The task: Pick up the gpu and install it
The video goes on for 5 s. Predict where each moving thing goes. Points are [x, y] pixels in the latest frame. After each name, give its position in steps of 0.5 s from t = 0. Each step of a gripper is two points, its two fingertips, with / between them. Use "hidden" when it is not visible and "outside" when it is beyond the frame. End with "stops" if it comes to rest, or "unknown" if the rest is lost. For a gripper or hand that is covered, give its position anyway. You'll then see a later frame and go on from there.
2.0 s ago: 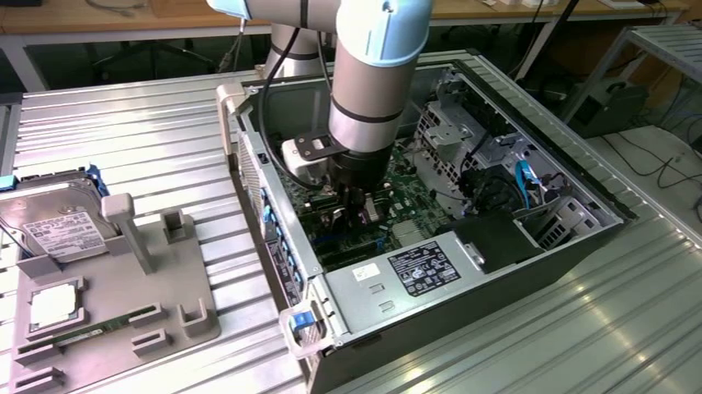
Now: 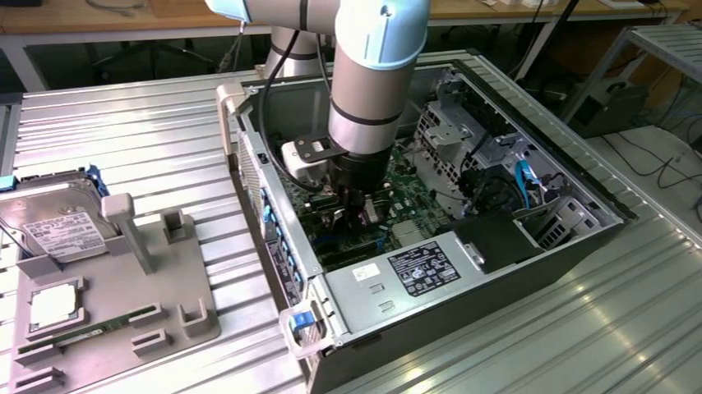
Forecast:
gripper: [343, 221]/[348, 231] [343, 221]/[348, 231] [343, 215]/[351, 232] [344, 207]/[353, 224] [346, 200]/[356, 217] [348, 195]/[357, 212] [349, 192]/[358, 210] [352, 198]/[355, 204] stops

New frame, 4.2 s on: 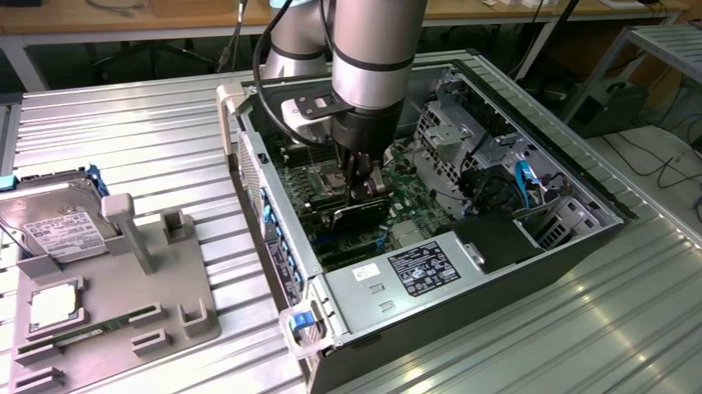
gripper: [353, 201]/[354, 201] [353, 201]/[354, 201] [353, 201]/[354, 201] [351, 202]/[351, 202] [343, 203]/[344, 204] [333, 207]/[334, 207] [324, 209]/[324, 210] [319, 211]/[319, 212] stops

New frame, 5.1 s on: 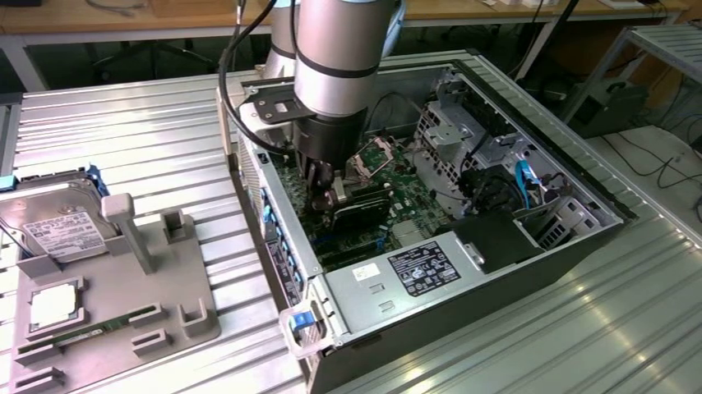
gripper: [314, 212]/[314, 213] [314, 214]/[314, 214] [313, 216]/[313, 216] [313, 216]/[313, 216] [313, 214]/[313, 214] [313, 211]/[313, 211] [313, 206]/[313, 206] [306, 208]/[306, 208] [301, 208]/[302, 209] [296, 209]/[296, 209] [294, 209]/[294, 210]

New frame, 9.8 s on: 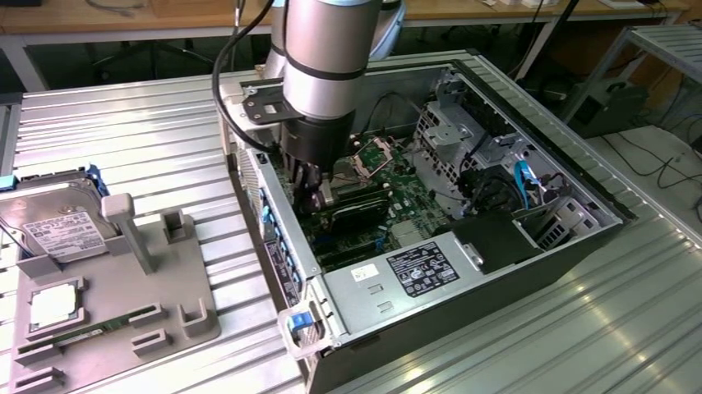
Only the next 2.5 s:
gripper: [305, 217]/[305, 217] [307, 212]/[307, 212] [308, 208]/[308, 209] [313, 207]/[313, 207] [324, 205]/[324, 205] [334, 202]/[334, 202]

